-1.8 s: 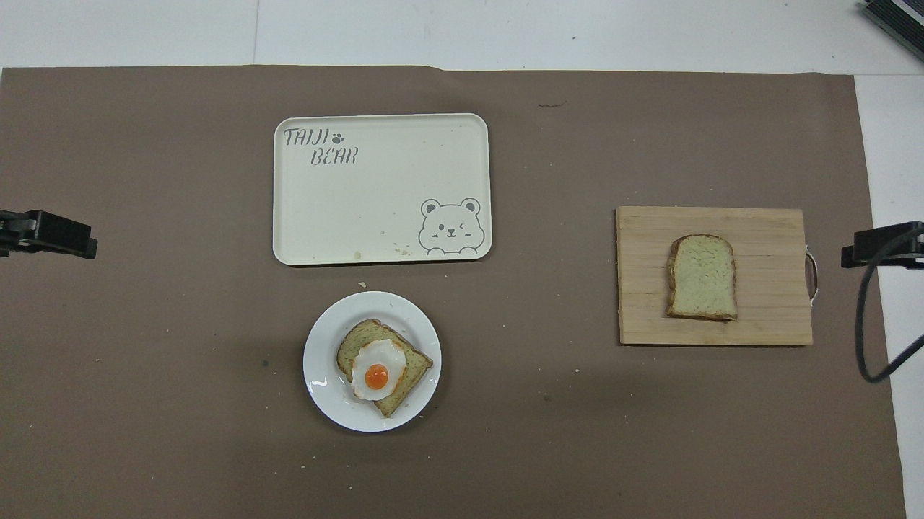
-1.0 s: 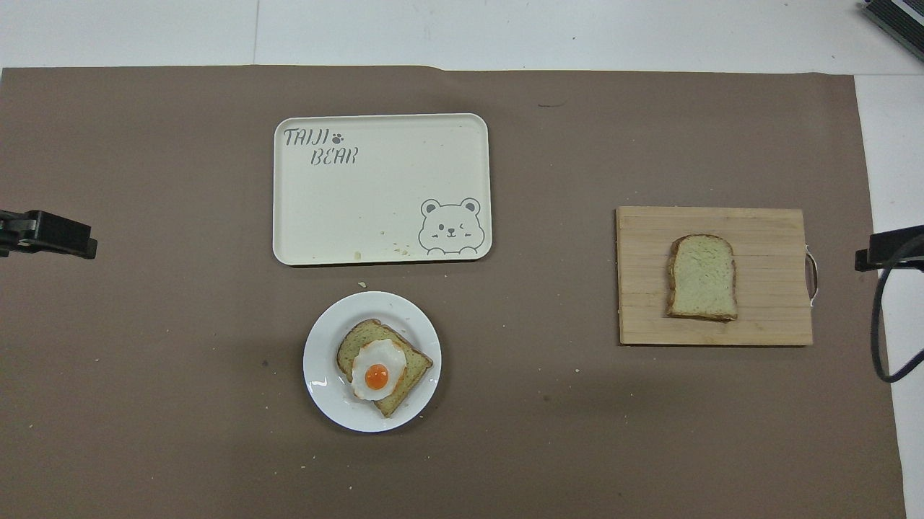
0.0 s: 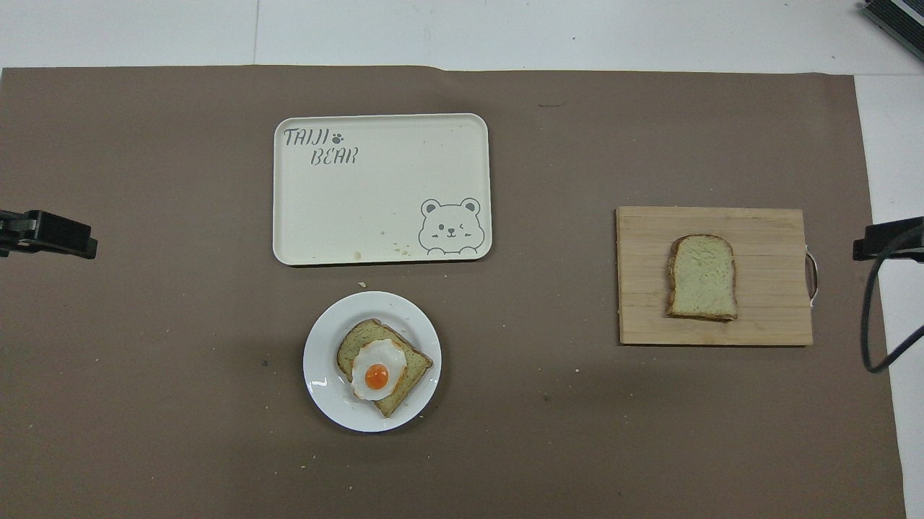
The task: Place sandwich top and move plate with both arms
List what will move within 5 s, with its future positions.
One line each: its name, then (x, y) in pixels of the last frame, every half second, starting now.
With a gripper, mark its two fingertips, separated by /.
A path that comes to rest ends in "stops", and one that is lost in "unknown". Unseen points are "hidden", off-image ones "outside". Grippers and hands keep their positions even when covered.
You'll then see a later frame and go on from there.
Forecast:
plain bread slice: (702, 277) (702, 277) (702, 277) (702, 277) (702, 277) (702, 277) (701, 276) (690, 263) (622, 266) (483, 296) (402, 330)
robot's right gripper: outside/(862, 250) (860, 225)/(792, 221) (781, 226)/(728, 225) (754, 259)/(709, 256) (743, 260)/(710, 258) (737, 262)/(711, 260) (726, 261)/(720, 260) (719, 247)/(716, 247) (668, 242)/(664, 242) (509, 276)/(505, 276) (410, 311)/(406, 311)

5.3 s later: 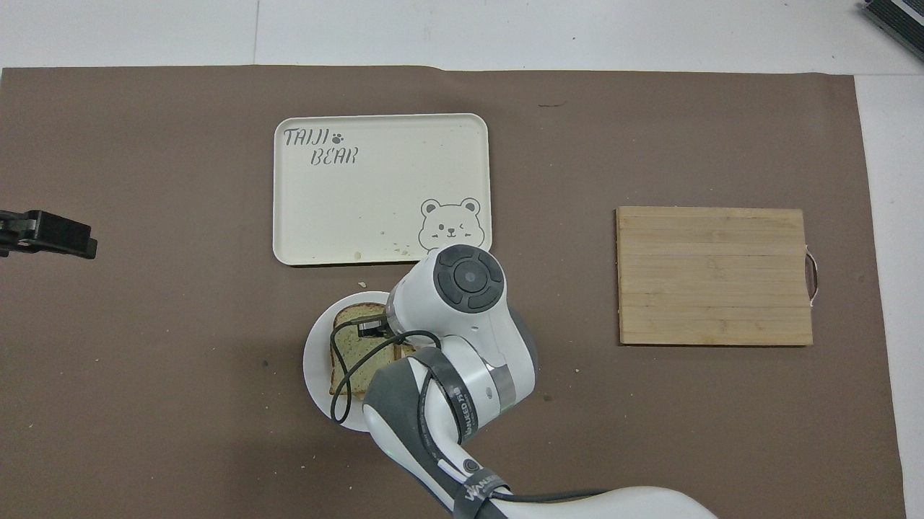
plain bread slice: (365, 350) (365, 360) (367, 360) (367, 360) (367, 360) (367, 360) (367, 360) (367, 360) (370, 362) (380, 362) (362, 314)
round white plate: (372, 360) (372, 360) (372, 360) (372, 360) (372, 360) (372, 360) (372, 360) (372, 360) (375, 361) (382, 359) (361, 315)
toast with fried egg: (383, 368) (383, 368) (383, 368) (383, 368) (383, 368) (383, 368) (383, 368) (383, 368) (385, 369) (392, 366) (373, 321)
robot's left gripper: (86, 248)/(4, 247) (86, 248)/(4, 247) (86, 248)/(4, 247) (87, 248)/(5, 247) (135, 266)/(63, 264) (224, 299)/(173, 296) (286, 335)/(250, 330) (323, 357)/(291, 354) (331, 371)/(322, 370) (341, 369)/(338, 369) (310, 324)/(307, 324)
robot's right gripper: (392, 331)/(388, 332) (397, 339)/(392, 340) (431, 303)/(386, 313) (560, 243)/(505, 243) (672, 205)/(609, 209) (820, 223)/(744, 215) outside/(844, 237) (913, 260)/(831, 246) (912, 257)/(830, 246) (912, 257)/(830, 246) (901, 256)/(818, 247)

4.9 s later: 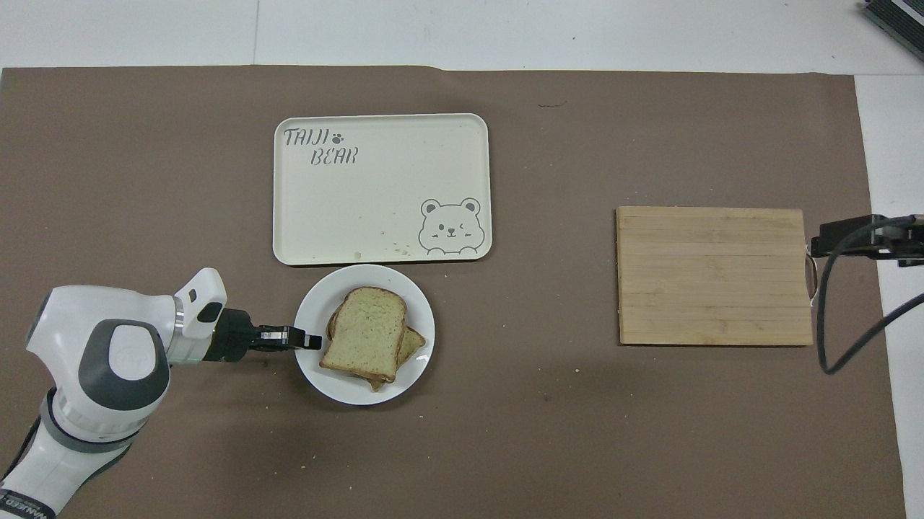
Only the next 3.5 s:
plain bread slice: (365, 334) (353, 247) (368, 188) (377, 166) stops
round white plate: (364, 334) (352, 251) (367, 192) (379, 171) stops
toast with fried egg: (375, 340) (365, 255) (379, 196) (390, 175) stops
robot's left gripper: (318, 341)/(315, 341) (297, 265)/(295, 266) (321, 204)/(319, 206) (337, 177)/(327, 184) (275, 159)/(242, 179) (198, 183)/(142, 188) (122, 215)/(46, 214) (118, 229)/(40, 228)
robot's right gripper: (900, 256)/(818, 247) (921, 259)/(838, 249) stops

